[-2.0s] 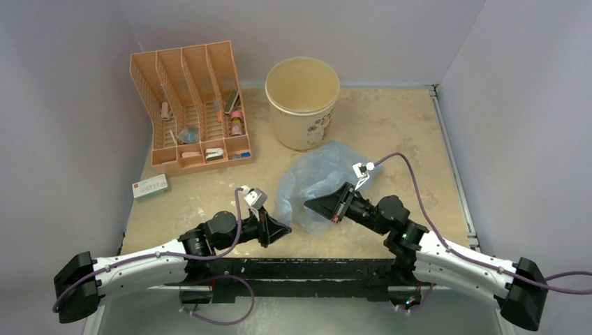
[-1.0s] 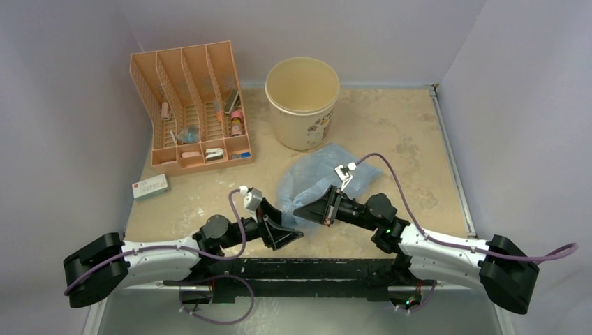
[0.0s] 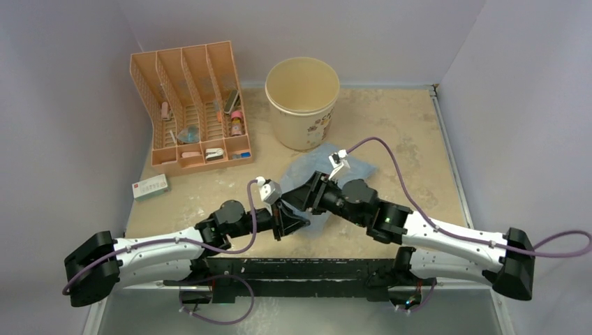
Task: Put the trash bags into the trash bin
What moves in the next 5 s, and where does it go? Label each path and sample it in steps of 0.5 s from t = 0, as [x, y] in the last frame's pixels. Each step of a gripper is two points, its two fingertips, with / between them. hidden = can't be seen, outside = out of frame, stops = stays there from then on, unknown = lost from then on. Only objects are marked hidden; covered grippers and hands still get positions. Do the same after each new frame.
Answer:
light blue trash bag: [322, 183] [319, 186] [322, 186] [321, 189] [321, 198] [324, 194] [323, 189] [319, 185] stops
robot's left gripper: [310, 220]/[310, 221] [304, 219]/[305, 220] [301, 224]/[303, 227] [298, 221]/[301, 233] [301, 229]/[302, 235] [299, 216]/[300, 217] [294, 205]/[295, 205] [291, 203]/[292, 204] [290, 202]/[291, 202] [292, 205]/[293, 205] [297, 209]/[298, 210]
robot's right gripper: [281, 197]/[290, 198] [296, 200]/[298, 200] [305, 193]/[306, 193] [304, 198]/[305, 198] [299, 211]/[299, 210] [293, 204]/[303, 199] [285, 206]/[307, 208] [288, 193]/[303, 196] [284, 197]/[296, 199] [282, 189]/[294, 192] [287, 180]/[297, 182]

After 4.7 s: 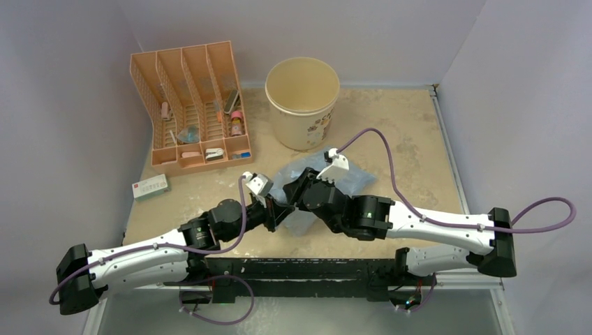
light blue trash bag: [318, 188] [317, 188] [317, 188] [317, 189] [317, 190] [317, 195] [316, 195] [316, 192] [316, 191] [316, 189] [322, 174]
robot's left gripper: [293, 206]/[294, 206] [297, 210]/[298, 211] [290, 208]/[295, 215] [289, 213]/[295, 225] [298, 218]/[301, 228] [304, 225]/[304, 226] [305, 227]/[305, 228] [302, 224]/[302, 225] [302, 223]/[303, 224] [300, 225]/[300, 226] [292, 220]/[293, 221]
robot's right gripper: [285, 186]/[296, 188] [287, 182]/[288, 183] [300, 181]/[300, 181] [297, 202]/[297, 202] [296, 213]/[296, 213] [296, 217]/[296, 215] [295, 206]/[297, 202] [292, 213]/[294, 210] [289, 210]/[290, 208] [303, 198]/[303, 198] [330, 196]/[330, 196]

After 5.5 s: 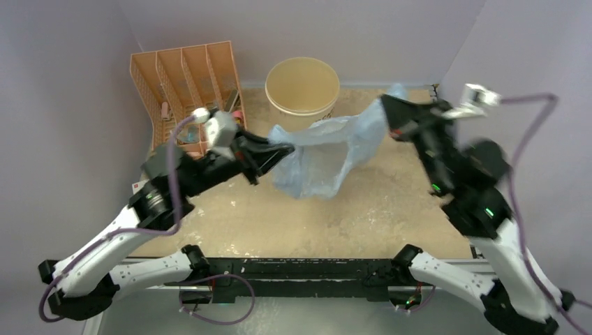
light blue trash bag: [329, 152] [304, 153] [298, 112] [282, 145] [312, 138] [317, 145] [318, 151] [359, 137] [399, 154] [366, 167] [342, 165]
robot's left gripper: [293, 145]/[294, 146] [286, 245]/[287, 246] [274, 182]/[274, 184] [302, 176]/[303, 177] [283, 237]/[284, 237] [272, 186]/[272, 188] [291, 181]/[291, 182] [284, 196]/[285, 197] [332, 183]/[332, 184] [281, 147]/[282, 148] [310, 160]/[311, 161]
robot's right gripper: [384, 94]/[384, 94] [340, 186]/[340, 186] [372, 122]/[372, 122] [310, 111]/[310, 111] [329, 185]/[329, 185] [404, 115]/[404, 115] [361, 118]/[361, 118] [391, 138]/[391, 138] [500, 141]/[500, 141] [381, 128]/[381, 128] [402, 122]/[402, 122]

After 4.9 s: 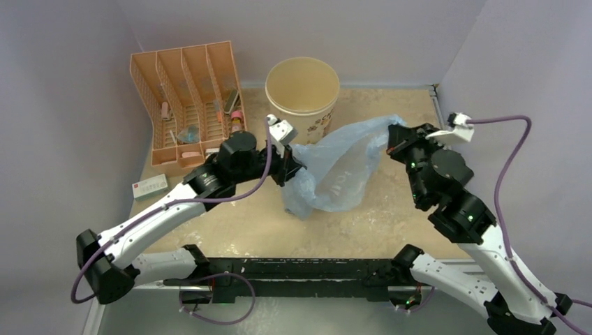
light blue trash bag: [338, 167] [370, 158] [348, 161] [337, 158] [337, 159] [324, 165] [311, 166] [309, 169] [308, 170] [307, 168] [317, 172]
robot's left gripper: [306, 165]/[307, 166] [314, 139]/[315, 140] [303, 147]/[304, 148] [282, 140]/[283, 141] [322, 110]/[323, 111] [300, 167]/[300, 168] [289, 181]/[290, 181] stops
robot's right gripper: [393, 123]/[393, 123] [409, 123]/[409, 123] [341, 133]/[341, 133] [330, 132]/[330, 132] [342, 128]/[342, 128] [323, 135]/[323, 135] [289, 161]/[291, 158] [281, 170]/[287, 163] [275, 157]/[287, 148] [279, 142]/[291, 140] [319, 137]/[328, 137]

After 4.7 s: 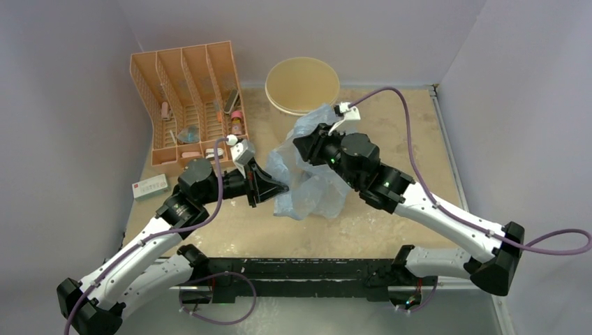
light blue trash bag: [310, 167] [324, 175] [320, 173] [315, 174] [310, 176] [304, 179] [302, 182] [302, 182] [306, 177] [310, 170] [310, 170]
robot's right gripper: [294, 139]/[300, 139] [319, 142]/[333, 142] [320, 147]/[324, 148] [300, 169]/[303, 168] [284, 179]/[292, 173] [284, 192]/[289, 182] [285, 190]/[287, 184] [283, 186]/[283, 186] [294, 159]/[294, 159] [296, 152]/[296, 152] [292, 166]/[295, 164]

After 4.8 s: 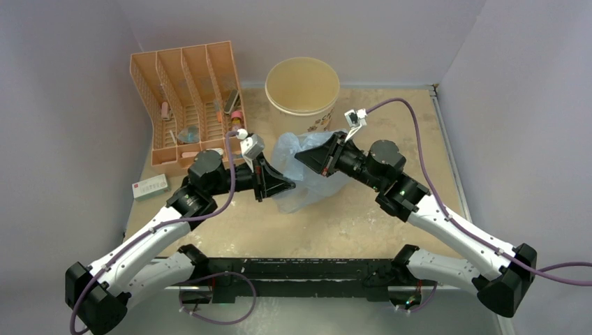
robot's left gripper: [295, 182]/[295, 183] [291, 183]/[292, 184] [296, 186]/[296, 187] [291, 179]/[294, 188] [292, 172]/[297, 183] [294, 165]/[299, 182] [295, 166]/[299, 184] [292, 167]/[297, 185] [300, 181]/[300, 183] stops
robot's right gripper: [296, 154]/[297, 154] [290, 171]/[294, 167] [285, 174]/[285, 173] [288, 165]/[288, 165] [288, 163]/[288, 163] [286, 165]/[286, 165] [285, 166]/[285, 166] stops

